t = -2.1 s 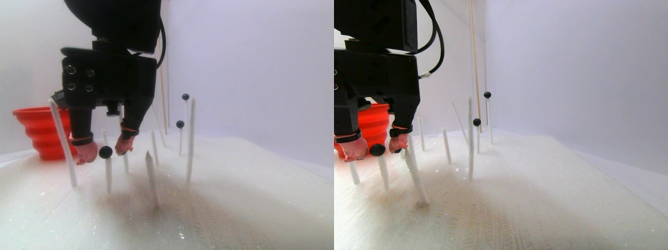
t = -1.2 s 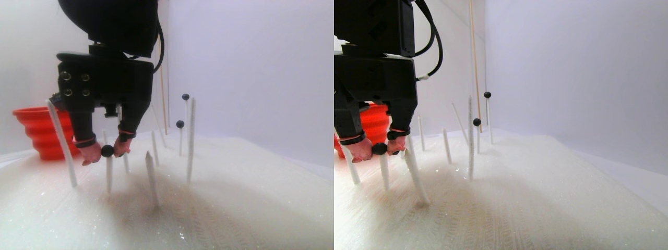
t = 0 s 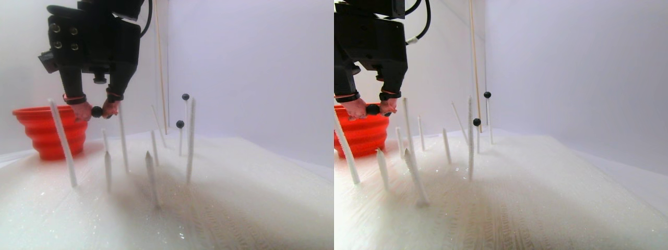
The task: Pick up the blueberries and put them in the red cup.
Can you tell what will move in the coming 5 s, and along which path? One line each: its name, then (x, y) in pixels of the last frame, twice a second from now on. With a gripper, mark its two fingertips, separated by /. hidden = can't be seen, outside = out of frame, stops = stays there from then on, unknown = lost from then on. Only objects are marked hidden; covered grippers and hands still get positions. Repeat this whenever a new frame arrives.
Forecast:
blueberry: (97, 111) (85, 101) (74, 91) (67, 87) (65, 91) (60, 94) (58, 95) hidden hidden hidden hidden
black gripper with pink fingertips: (86, 115)/(109, 111) (75, 104)/(96, 102) (64, 94)/(84, 93) (57, 89)/(77, 89) (55, 93)/(74, 92) (51, 96)/(70, 95) (47, 97)/(68, 96) (41, 98)/(67, 97) (51, 87)/(76, 86) (67, 80)/(91, 79) (82, 75)/(106, 74)

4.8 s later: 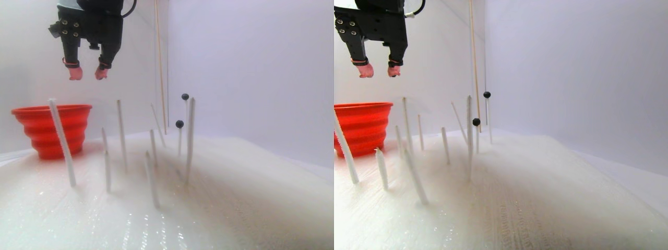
black gripper with pink fingertips: (76, 77)/(100, 76) (90, 73)/(115, 72) (105, 68)/(129, 67) (119, 64)/(144, 63) (136, 57)/(160, 55) (151, 55)/(175, 52) (159, 62)/(183, 59) (163, 74)/(187, 71) (167, 88)/(190, 84) (168, 97)/(192, 92) (170, 105)/(194, 101)

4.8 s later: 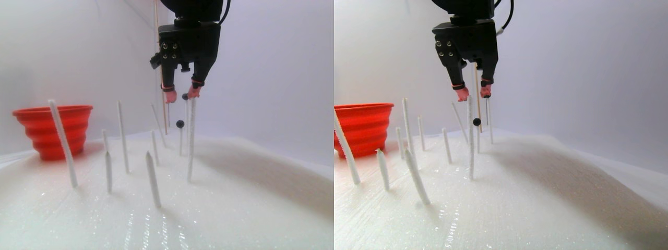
blueberry: (181, 124) (181, 124) (181, 124) (181, 124) (181, 124) (181, 124) (182, 123) (181, 123) (178, 121) (173, 114) (162, 105)
black gripper with pink fingertips: (170, 101)/(193, 97) (170, 110)/(194, 106) (169, 117)/(194, 113) (167, 122)/(191, 118) (169, 124)/(192, 120) (170, 127)/(194, 123) (173, 128)/(193, 123) (174, 127)/(190, 124) (170, 125)/(187, 122) (165, 117)/(181, 115) (153, 108)/(170, 106)

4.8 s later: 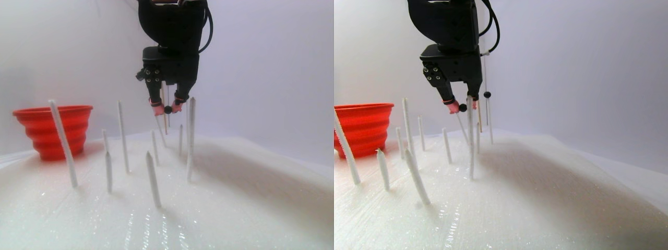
blueberry: (168, 109) (152, 99) (136, 89) (115, 85) (90, 83) (77, 87) (68, 93) (64, 95) hidden hidden hidden
black gripper with pink fingertips: (160, 113)/(176, 109) (144, 102)/(160, 100) (127, 92)/(144, 91) (106, 86)/(124, 87) (80, 84)/(100, 85) (68, 89)/(88, 90) (57, 94)/(77, 95) (55, 96)/(73, 96) (52, 97)/(74, 97) (53, 96)/(77, 96) (60, 90)/(84, 90)

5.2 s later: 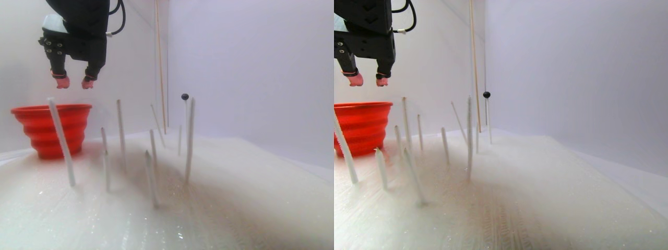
black gripper with pink fingertips: (64, 86)/(88, 86) (76, 82)/(99, 82) (88, 75)/(111, 75) (103, 66)/(126, 66) (118, 58)/(142, 57) (133, 51)/(157, 48) (147, 51)/(171, 48) (158, 60)/(181, 56) (166, 68)/(187, 64) (173, 76)/(194, 72) (177, 81)/(197, 77)

